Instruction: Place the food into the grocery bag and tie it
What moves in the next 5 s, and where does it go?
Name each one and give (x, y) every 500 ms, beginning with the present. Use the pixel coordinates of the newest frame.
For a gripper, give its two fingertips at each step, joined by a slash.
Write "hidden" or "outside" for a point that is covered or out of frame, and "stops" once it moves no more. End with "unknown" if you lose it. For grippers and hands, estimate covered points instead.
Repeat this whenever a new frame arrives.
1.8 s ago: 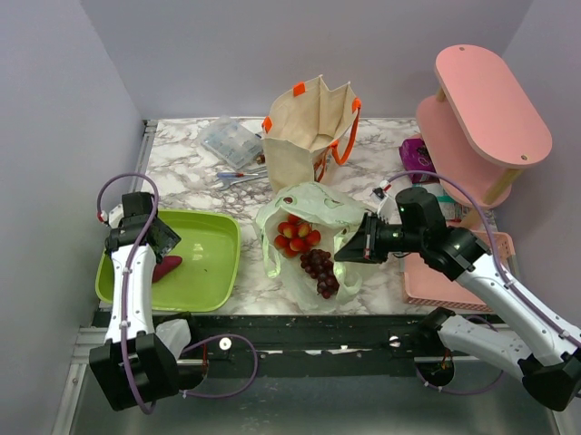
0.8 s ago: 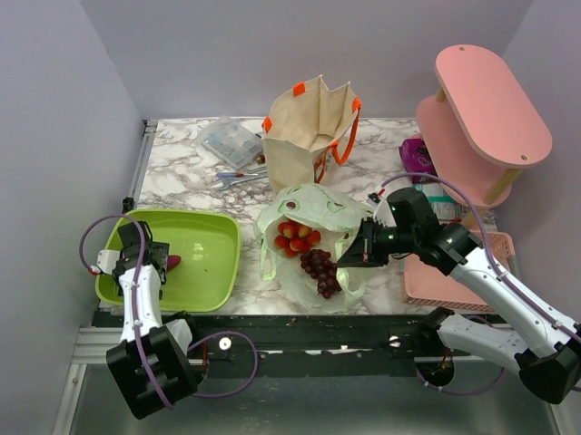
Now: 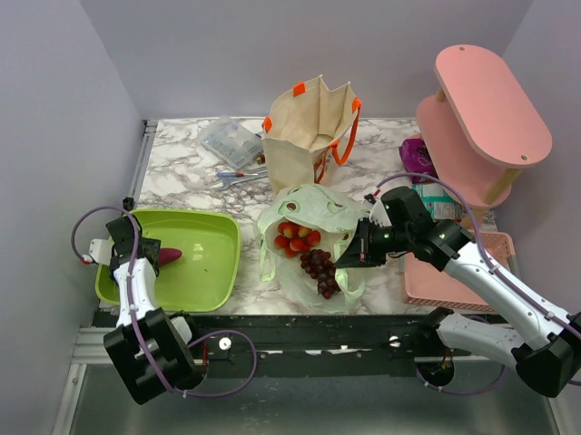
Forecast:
purple sweet potato: (162, 258) (166, 239) (196, 238) (223, 245) (254, 269) (290, 272) (310, 262) (311, 273) (307, 281) (302, 282) (310, 270)
robot's left gripper: (149, 267)/(153, 249) (154, 246)/(161, 229) (174, 224)/(189, 215) (215, 234)/(230, 238) (243, 251)/(254, 261) (295, 259)/(309, 271) (304, 242)/(322, 250) (299, 233)/(325, 238) (275, 230)/(311, 235) (248, 261)/(274, 264) (278, 267)/(279, 267)
robot's right gripper: (338, 264)/(338, 264) (340, 264)/(340, 264) (341, 262)/(341, 262) (340, 255)/(340, 255) (340, 253)/(340, 253) (343, 251)/(343, 251) stops

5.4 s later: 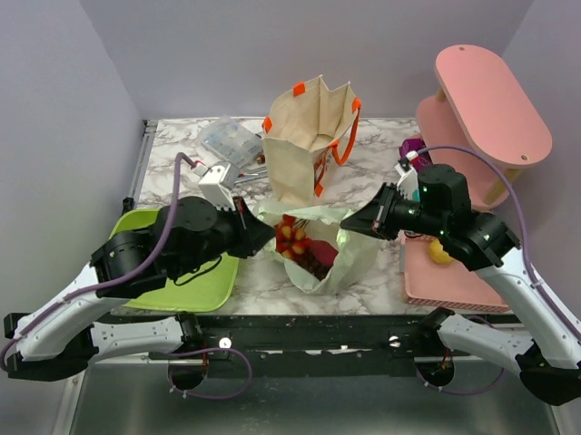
purple sweet potato: (323, 254) (316, 239) (303, 220) (329, 233) (352, 245) (348, 240) (342, 239) (339, 243) (335, 246) stops
light green plastic bag: (320, 245) (293, 241) (289, 234) (304, 240) (318, 246) (317, 244) (316, 243) (314, 244) stops
bunch of red lychees: (290, 237) hidden hidden hidden (310, 263) (310, 262) (310, 260) stops
bunch of dark grapes: (312, 263) hidden (318, 232) (327, 244) (335, 255) (333, 253) (328, 252) (325, 254) stops
robot's left gripper: (276, 230)/(276, 230) (271, 182)/(271, 182) (270, 188)/(270, 188) (281, 245)/(282, 245) (263, 238)/(277, 246) (262, 245)/(274, 251) (274, 222)/(287, 230) (284, 215)/(299, 231) (287, 214)/(302, 239) (283, 210)/(294, 230) (287, 196)/(299, 213)
robot's right gripper: (343, 222)/(343, 223) (342, 178)/(342, 178) (354, 170)/(355, 170) (351, 215)/(351, 216) (349, 218)/(349, 218) (352, 213)/(352, 214) (330, 212)/(330, 212) (317, 220)/(318, 220) (310, 229)/(310, 229) stops

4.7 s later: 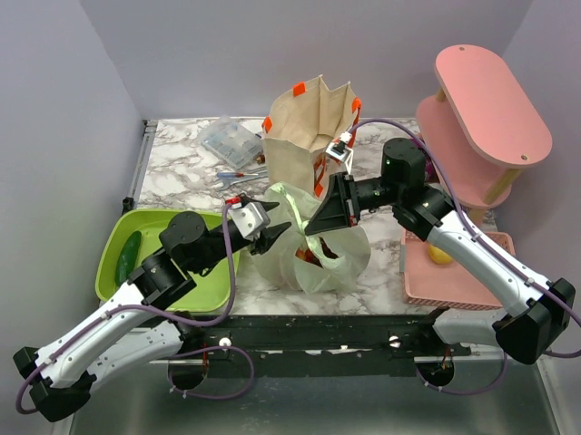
robot's left gripper: (281, 205)/(291, 222) (291, 198)/(304, 218) (293, 213)/(307, 245) (301, 210)/(313, 239) (311, 214)/(317, 229) (316, 224)/(316, 224) (316, 225)/(316, 225) (317, 225)/(317, 225) (321, 225)/(321, 225) stops
robot's right gripper: (305, 230)/(305, 230) (306, 231)/(306, 231) (306, 231)/(306, 231) (307, 233)/(307, 233) (307, 234)/(306, 234) (309, 236)/(305, 234) (317, 222)/(319, 217) (327, 237)/(329, 233) (322, 235)/(324, 232) (318, 241)/(321, 237) (312, 245)/(315, 239)

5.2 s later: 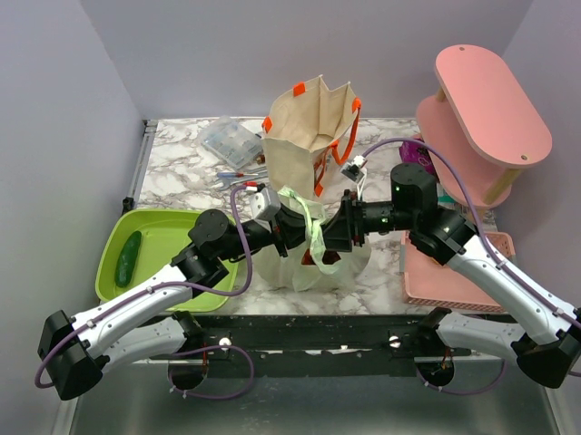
robot's left gripper: (325, 223)/(325, 223) (326, 220)/(326, 221) (324, 215)/(325, 216) (324, 213)/(324, 213) (324, 214)/(324, 214) (324, 220)/(324, 220) (319, 223)/(319, 223) (314, 228)/(314, 228) (307, 231)/(307, 232) (297, 232)/(297, 232) (283, 246)/(283, 246)
robot's right gripper: (311, 246)/(314, 239) (309, 245)/(314, 236) (304, 237)/(312, 229) (307, 229)/(310, 227) (308, 232)/(308, 232) (314, 233)/(314, 233) (322, 232)/(322, 232) (331, 231)/(331, 231) (342, 224)/(343, 224) (350, 221)/(350, 221) (352, 223)/(352, 223)

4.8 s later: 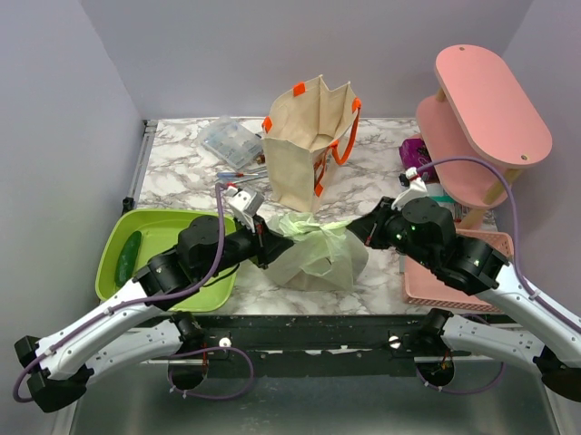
light green plastic bag: (315, 253) (305, 256) (295, 256) (302, 263) (304, 269) stops
robot's left gripper: (291, 239)/(291, 239) (268, 244)/(269, 244) (241, 238)/(241, 238) (268, 261)/(268, 261) (290, 278)/(290, 278) (290, 281)/(290, 281) (290, 279)/(290, 279) (284, 280)/(284, 280) (273, 277)/(273, 277) (278, 276)/(278, 277) (280, 275)/(280, 275)
robot's right gripper: (352, 222)/(352, 222) (351, 224)/(351, 224) (370, 224)/(371, 224) (330, 229)/(346, 224) (299, 243)/(310, 228) (290, 261)/(296, 249) (284, 265)/(284, 264) (291, 244)/(292, 244) (294, 251)/(304, 245) (326, 239)/(348, 237) (335, 258)/(353, 261)

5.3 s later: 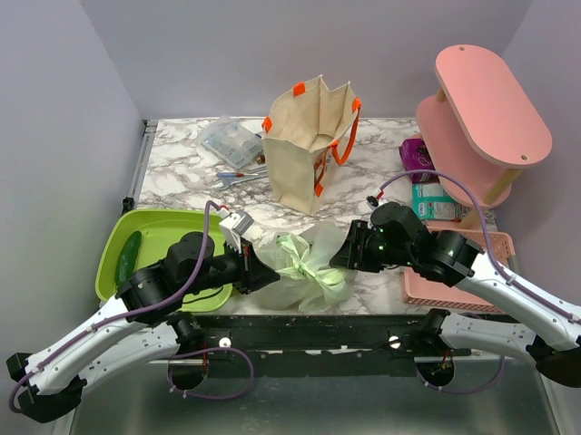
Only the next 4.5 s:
robot's left gripper: (280, 275)/(280, 275) (279, 276)/(279, 276) (279, 275)/(279, 275) (278, 274)/(278, 274) (250, 289)/(250, 289) (262, 270)/(278, 278) (282, 244)/(302, 256) (289, 242)/(306, 253) (291, 230)/(313, 244) (306, 228)/(315, 233)
robot's right gripper: (332, 261)/(343, 263) (326, 264)/(341, 267) (332, 263)/(343, 265) (337, 243)/(337, 243) (354, 218)/(354, 218) (346, 223)/(346, 223) (343, 225)/(343, 225) (341, 226)/(341, 226) (338, 228)/(338, 228) (329, 229)/(329, 229)

